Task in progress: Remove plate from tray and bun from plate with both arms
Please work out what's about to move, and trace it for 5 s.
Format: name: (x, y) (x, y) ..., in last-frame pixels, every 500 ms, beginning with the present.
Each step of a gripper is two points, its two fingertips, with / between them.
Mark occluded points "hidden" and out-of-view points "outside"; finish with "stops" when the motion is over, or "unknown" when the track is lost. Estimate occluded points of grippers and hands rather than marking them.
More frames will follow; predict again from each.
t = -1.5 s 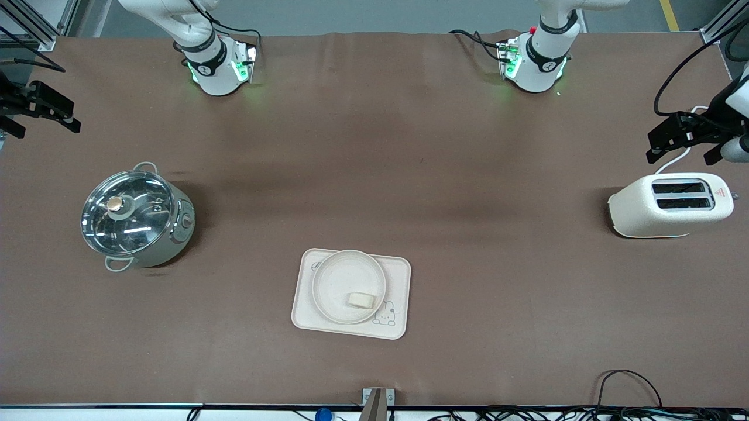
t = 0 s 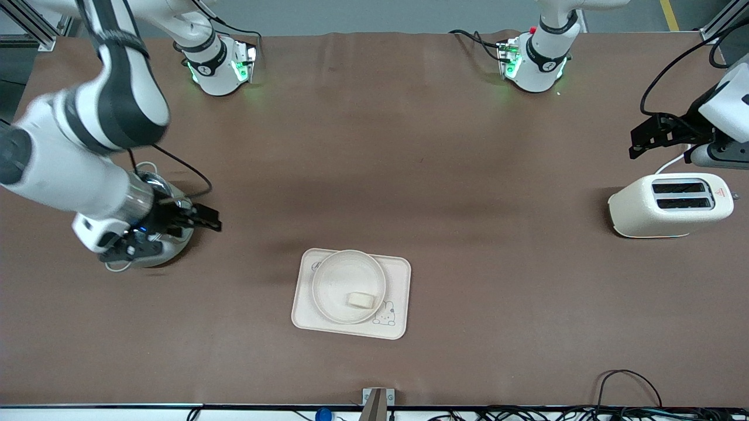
round cream plate: (349, 287) (349, 287) (349, 287) (349, 287) (349, 285) (360, 264) (371, 244) (380, 224) (373, 216) (366, 208) (363, 203)
small pale bun: (360, 301) (360, 301) (360, 301) (360, 301) (361, 299) (371, 278) (381, 257) (390, 237) (384, 228) (378, 219) (374, 214)
robot's left gripper: (633, 155)/(683, 159) (633, 156)/(683, 160) (633, 156)/(684, 160) (633, 156)/(684, 160) (631, 156)/(681, 160) (634, 156)/(684, 160) (633, 156)/(684, 160) (633, 156)/(684, 160) (593, 158)/(639, 160) (435, 209)/(473, 206) (371, 225)/(403, 219)
robot's right gripper: (182, 232)/(218, 227) (256, 260)/(285, 260) (293, 276)/(322, 277) (300, 286)/(325, 287) (308, 287)/(320, 288) (315, 288)/(317, 288) (324, 275)/(325, 275) (346, 223)/(347, 223) (327, 204)/(333, 203) (279, 206)/(306, 204) (172, 198)/(204, 194)

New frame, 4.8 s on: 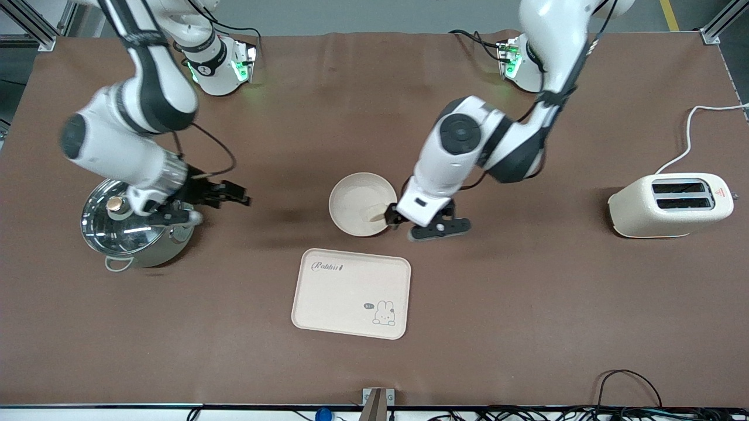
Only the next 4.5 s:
small pale bun: (374, 214) (374, 214) (374, 214) (379, 216) (383, 218) hidden (530, 270) stops
robot's left gripper: (395, 227)/(429, 221) (360, 220)/(390, 213) (356, 214)/(384, 207) (365, 215)/(380, 211) (373, 215)/(376, 214) (460, 248)/(464, 248) (518, 269)/(527, 269) (509, 270)/(540, 271) (530, 270)/(567, 270) (570, 202)/(616, 200)
robot's right gripper: (221, 205)/(249, 202) (124, 181)/(164, 178) (16, 143)/(70, 141) (21, 156)/(73, 154) (27, 155)/(79, 152) (29, 155)/(81, 152) (31, 156)/(82, 153) (32, 156)/(83, 153) (38, 156)/(89, 152) (42, 156)/(93, 152)

